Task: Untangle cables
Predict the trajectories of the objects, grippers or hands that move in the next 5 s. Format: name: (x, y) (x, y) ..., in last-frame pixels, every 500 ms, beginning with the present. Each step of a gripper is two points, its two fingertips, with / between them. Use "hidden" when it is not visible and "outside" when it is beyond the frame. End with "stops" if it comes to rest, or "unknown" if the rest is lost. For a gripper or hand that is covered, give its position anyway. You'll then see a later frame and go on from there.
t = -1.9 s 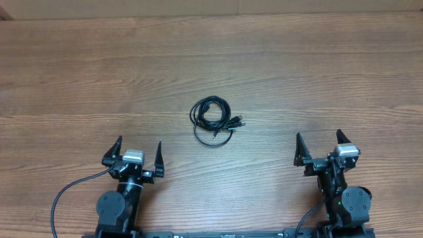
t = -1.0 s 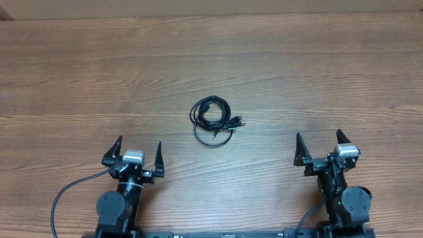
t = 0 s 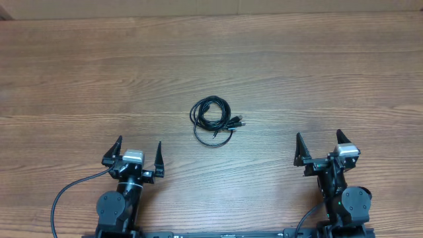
black cable bundle: (213, 119) (213, 119) (213, 119) (213, 119) (213, 119) (213, 119) (213, 119) (210, 124) (207, 126) stops
robot's left gripper: (123, 138)/(159, 143) (123, 140)/(159, 144) (120, 142)/(156, 146) (127, 140)/(162, 145) (138, 106)/(172, 110) (167, 96)/(194, 99) (188, 121)/(204, 124) (192, 136)/(192, 136) (175, 137)/(189, 139) (172, 122)/(187, 119) (167, 121)/(186, 117)
robot's right gripper: (300, 135)/(336, 131) (297, 138)/(331, 135) (300, 133)/(335, 132) (296, 125)/(331, 126) (285, 106)/(318, 107) (282, 107)/(313, 106) (282, 107)/(313, 106) (281, 106)/(313, 106) (267, 106)/(297, 106) (234, 106)/(253, 106) (218, 120)/(230, 123)

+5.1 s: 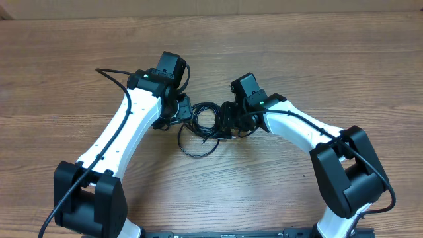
black cable bundle: (206, 127) (206, 128) (218, 132) (232, 119) (241, 115) (243, 118) (238, 117) (233, 108) (237, 100) (237, 107) (235, 138)
robot's left gripper: (167, 121)/(187, 117) (166, 122)/(187, 117) (177, 114)/(197, 109) (193, 109)/(214, 107) (205, 103)/(226, 103) (216, 112)/(227, 115) (220, 107)/(220, 107) (230, 84)/(230, 84) (235, 50)/(235, 50) (165, 39)/(165, 39) (147, 66)/(164, 62)
robot's right gripper: (218, 120)/(229, 122) (223, 124)/(224, 124) (228, 117)/(228, 117) (233, 103)/(233, 103) (268, 106)/(280, 109) (278, 109)/(291, 114) (273, 107)/(291, 112) (261, 100)/(279, 104) (247, 111)/(258, 112) (265, 116)/(265, 116) (253, 114)/(253, 114)

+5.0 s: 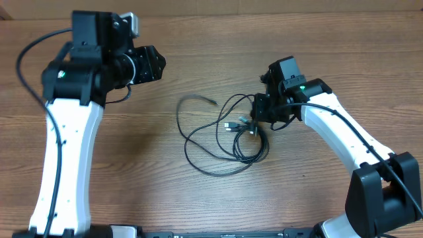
black cable bundle: (235, 138) (235, 136) (236, 136) (236, 136) (236, 136) (235, 137) (239, 99) (234, 95) (232, 92) (232, 92) (238, 94)
robot's left gripper: (147, 66)/(164, 62) (183, 82)/(199, 82) (212, 101)/(228, 106) (228, 128)/(241, 135) (231, 135)/(242, 142) (236, 139)/(236, 139) (240, 91)/(240, 91) (233, 84)/(233, 84) (219, 79)/(219, 79) (220, 80)/(220, 80) (230, 79)/(230, 79)
robot's right gripper: (253, 114)/(253, 114) (241, 83)/(251, 84) (303, 105)/(322, 115) (319, 113)/(340, 125) (319, 114)/(340, 126) (318, 114)/(340, 126) (288, 108)/(306, 115) (258, 99)/(272, 101) (257, 105)/(273, 108) (252, 90)/(261, 90) (257, 91)/(257, 91)

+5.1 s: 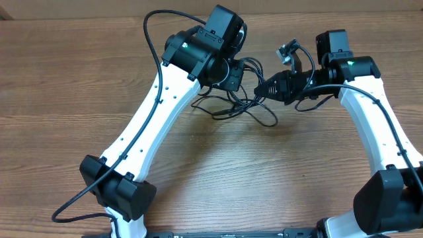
black cable bundle: (239, 94) (223, 91) (218, 91) (224, 94) (228, 98) (223, 99) (221, 99) (228, 97) (233, 102) (255, 117) (252, 122)
robot's left gripper: (230, 79)/(230, 79) (208, 74)/(208, 74) (206, 70)/(207, 70) (217, 70)/(217, 70) (219, 71)/(219, 71) (210, 71)/(210, 71) (211, 71)/(212, 71) (222, 68)/(222, 68) (213, 70)/(213, 70) (168, 67)/(169, 67) (171, 69)/(171, 69)
robot's right gripper: (258, 93)/(258, 93) (278, 101)/(279, 102) (271, 96)/(281, 98) (251, 86)/(259, 87) (253, 92)/(253, 92) (290, 99)/(297, 101) (244, 90)/(261, 91) (245, 94)/(252, 94) (253, 102)/(253, 102) (290, 105)/(290, 105) (250, 104)/(250, 104)

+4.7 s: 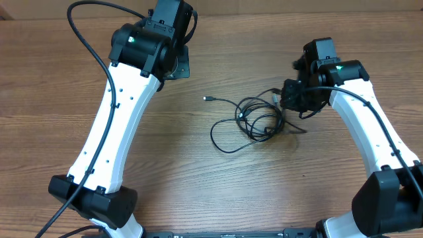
black cable bundle: (255, 121) (249, 122) (246, 123) (246, 123) (246, 123) (246, 124) (245, 126) (248, 132) (251, 136) stops
robot's left gripper: (167, 68)/(167, 68) (175, 70)/(175, 70) (211, 68)/(222, 69) (234, 71)/(242, 67) (238, 75)/(246, 70) (238, 73)/(246, 68) (235, 76)/(244, 70) (233, 76)/(242, 70) (219, 85)/(230, 80) (207, 99)/(229, 98) (215, 121)/(234, 123)
robot's right gripper: (282, 104)/(282, 104) (243, 99)/(243, 99) (242, 99)/(242, 99) (241, 96)/(241, 96) (240, 94)/(240, 94) (241, 93)/(241, 93) (242, 88)/(242, 88) (240, 84)/(240, 84) (247, 99)/(250, 99) (293, 117)/(309, 121) (306, 110)/(332, 119)

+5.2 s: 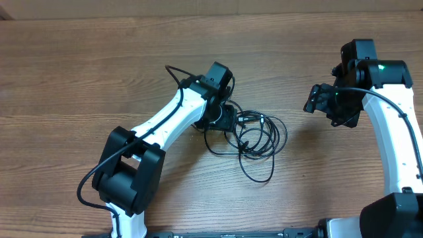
black cable bundle: (251, 136) (251, 136) (252, 137) (253, 96) (244, 86) (230, 95) (218, 105) (214, 117) (215, 122) (211, 134) (215, 132)
robot's left gripper: (214, 126)/(233, 128) (230, 132)/(235, 133) (236, 115)/(236, 115) (253, 30)/(254, 30) (246, 15)/(247, 15) (218, 11)/(218, 12) outside outside outside (175, 19)/(175, 19) (194, 1)/(194, 1)
robot's right gripper: (306, 110)/(331, 119) (306, 110)/(330, 119) (303, 110)/(331, 120) (283, 93)/(307, 102) (254, 87)/(276, 87) (244, 79)/(261, 76) (222, 109)/(233, 99) (215, 124)/(215, 107) (221, 126)/(209, 106) (213, 112)/(226, 98) (209, 107)/(228, 94)

